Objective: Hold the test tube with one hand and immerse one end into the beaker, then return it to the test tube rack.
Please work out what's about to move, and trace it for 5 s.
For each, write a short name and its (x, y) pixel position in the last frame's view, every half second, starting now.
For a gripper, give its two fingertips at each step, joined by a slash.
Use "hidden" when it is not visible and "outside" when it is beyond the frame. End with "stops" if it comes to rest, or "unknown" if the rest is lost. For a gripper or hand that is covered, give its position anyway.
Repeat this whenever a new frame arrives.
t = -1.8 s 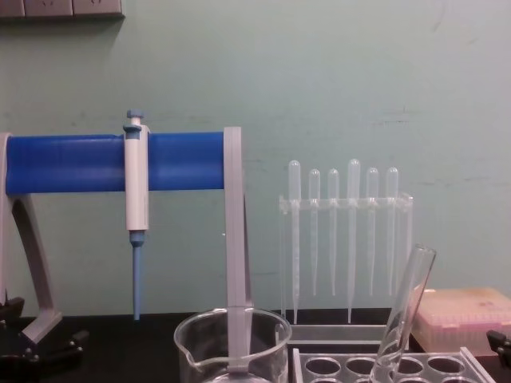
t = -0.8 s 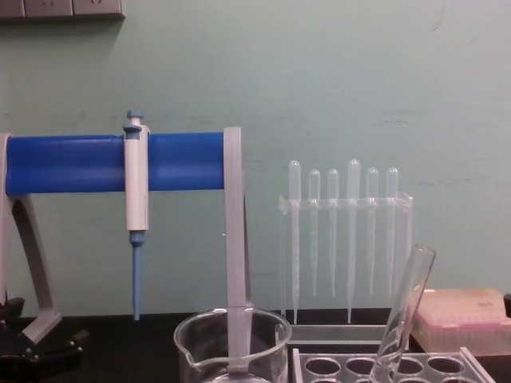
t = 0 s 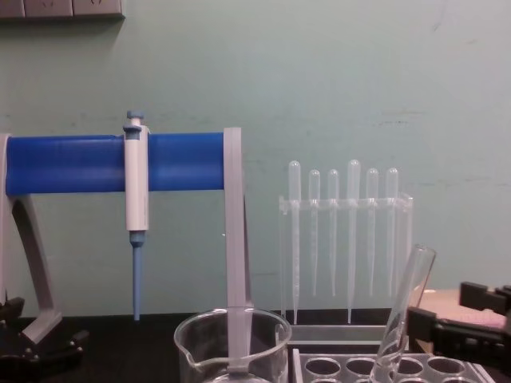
glass test tube: (394, 342) (394, 342) (394, 342) (395, 342) (397, 344) (396, 328) (394, 287) (392, 252) (389, 242) (386, 232) (385, 227)
robot's right gripper: (418, 327)/(468, 296) (370, 297)/(424, 280) (368, 298)/(423, 283) (377, 293)/(411, 284) (391, 291)/(404, 287) (389, 289)/(402, 285) (377, 235)/(388, 232) (374, 187)/(383, 182) (367, 166)/(376, 162) stops

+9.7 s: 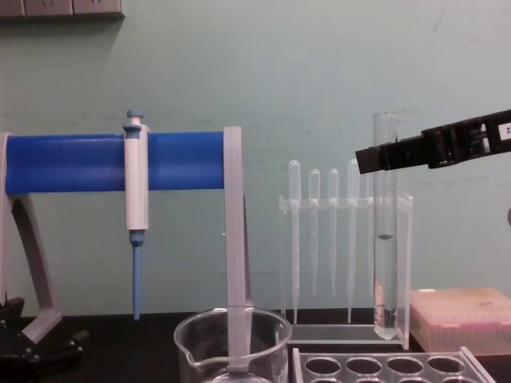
glass test tube: (385, 227) (385, 227) (385, 227) (374, 217) (314, 185) (259, 206) (238, 254) (234, 309) (235, 335) (238, 338) (238, 339)
robot's right gripper: (367, 163)/(376, 159) (367, 163)/(376, 159) (367, 163)/(376, 159) (364, 161)/(374, 157) (298, 120)/(308, 116) (229, 118)/(241, 116) (225, 214)/(237, 209) (210, 264)/(222, 257) (216, 277)/(228, 269) (218, 284)/(230, 275) (218, 283)/(230, 274)

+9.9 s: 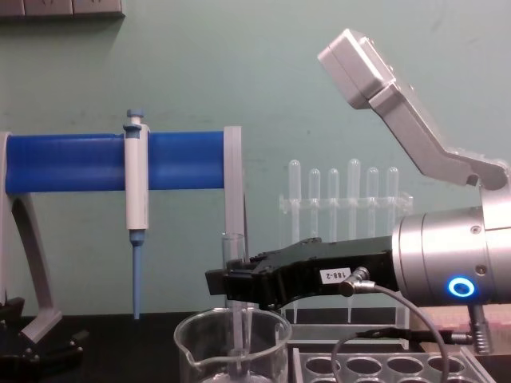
glass test tube: (237, 338) (237, 338) (235, 331) (233, 324) (262, 305) (311, 279) (360, 254) (379, 263) (379, 294) (377, 316) (375, 331)
robot's right gripper: (217, 282)/(229, 274) (217, 282)/(229, 274) (217, 282)/(229, 274) (217, 282)/(229, 274) (208, 202)/(221, 196) (245, 92)/(258, 88) (351, 141)/(362, 136) (355, 208)/(367, 201) (358, 235)/(369, 227) (360, 262)/(371, 254) (356, 284)/(368, 276)

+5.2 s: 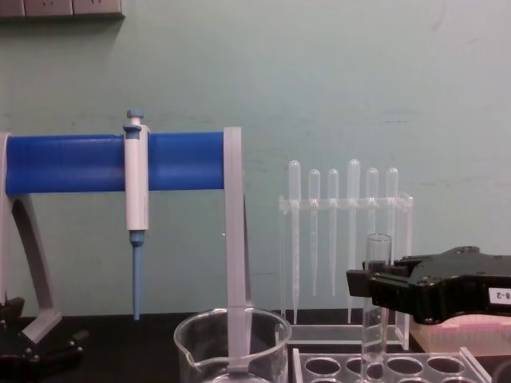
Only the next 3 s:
glass test tube: (374, 337) (386, 339) stops
robot's right gripper: (357, 284)/(368, 276) (344, 289)/(372, 269) (368, 184)/(427, 161) (491, 208)/outside outside stops

